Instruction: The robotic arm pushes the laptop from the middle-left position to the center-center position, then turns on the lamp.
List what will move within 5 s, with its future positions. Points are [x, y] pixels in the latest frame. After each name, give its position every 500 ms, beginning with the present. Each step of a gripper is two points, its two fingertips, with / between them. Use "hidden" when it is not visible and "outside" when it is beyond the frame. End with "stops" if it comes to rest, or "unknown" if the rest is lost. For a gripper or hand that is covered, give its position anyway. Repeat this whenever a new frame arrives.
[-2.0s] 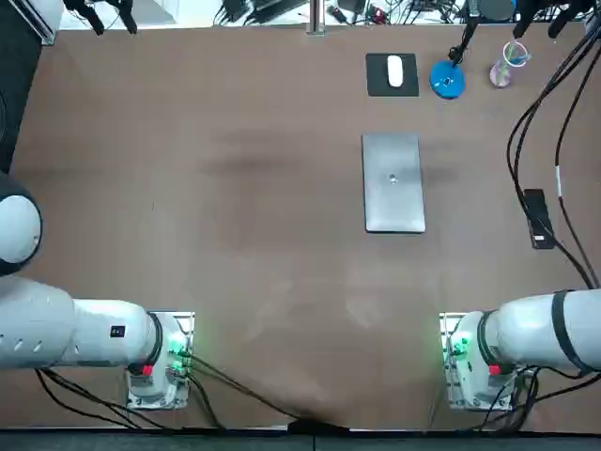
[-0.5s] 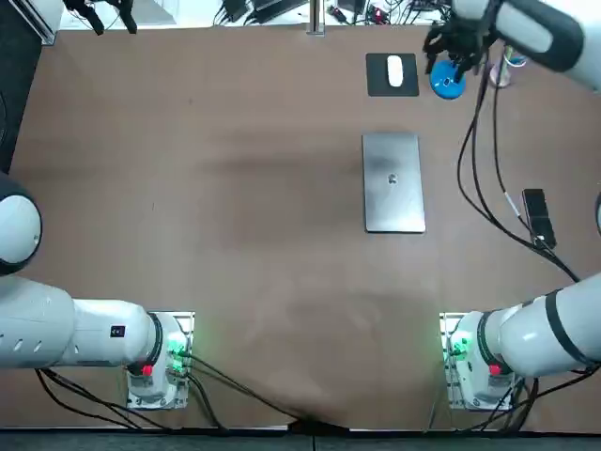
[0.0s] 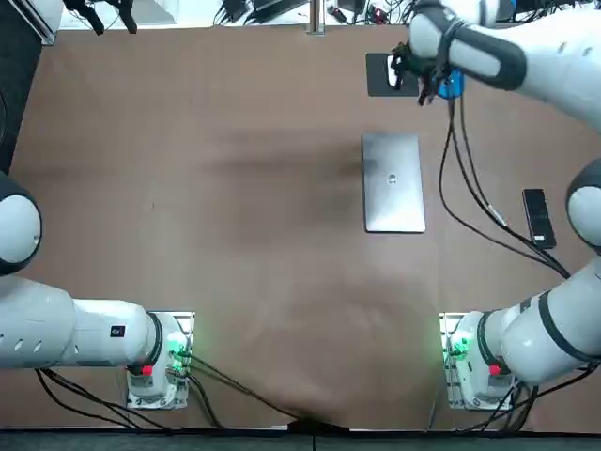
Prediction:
right gripper: [397, 89]/[421, 104] [363, 114]/[380, 139] [357, 130]/[364, 155] [358, 145]/[362, 164] [360, 161]/[362, 174] [361, 171]/[362, 179] [366, 176]/[367, 181] [372, 175]/[373, 181] stops

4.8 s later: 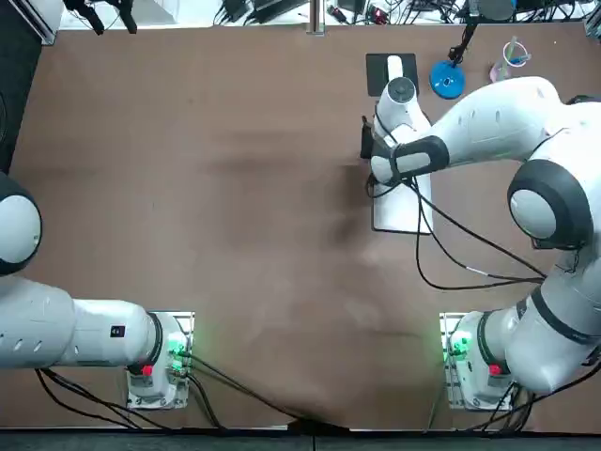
silver laptop: [402, 182] [403, 182] [404, 182] [412, 182] [423, 183] [435, 183] [439, 184] [441, 185] [442, 187] stops
right gripper: [375, 175]/[375, 180] [375, 177]/[375, 182] [375, 179]/[375, 184] [383, 181]/[384, 186] [395, 183]/[396, 187] [407, 184]/[409, 188] [408, 187]/[410, 191] [402, 190]/[404, 194] [396, 193]/[399, 196] [400, 199]/[403, 203] [408, 208]/[411, 211]

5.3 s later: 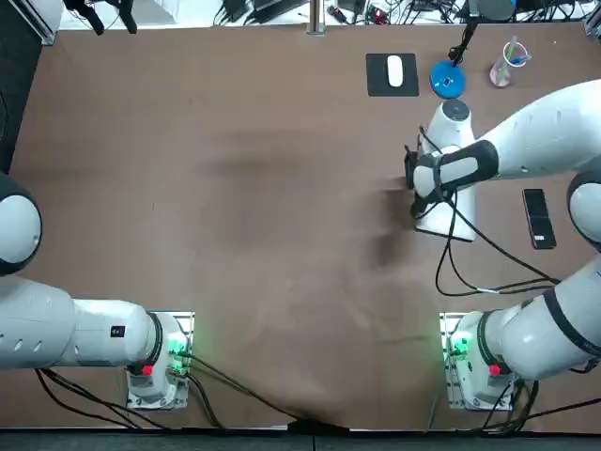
right gripper: [414, 213]/[417, 217] [421, 215]/[424, 219] [421, 191]/[424, 194] [421, 155]/[425, 158] [426, 128]/[430, 130] [435, 110]/[439, 113] [444, 93]/[447, 95] [445, 87]/[449, 89] [445, 83]/[449, 85] stops

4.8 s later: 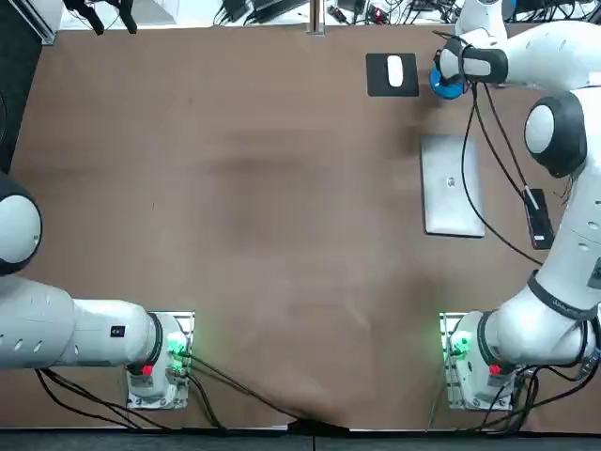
right gripper: [445, 82]/[449, 84] [445, 82]/[449, 84] [445, 83]/[449, 84] [444, 83]/[448, 85] [439, 85]/[443, 87] [431, 85]/[436, 87] [440, 69]/[449, 71] [467, 52]/[481, 51] [479, 32]/[510, 28] [492, 28]/[526, 26] [504, 39]/[539, 40]

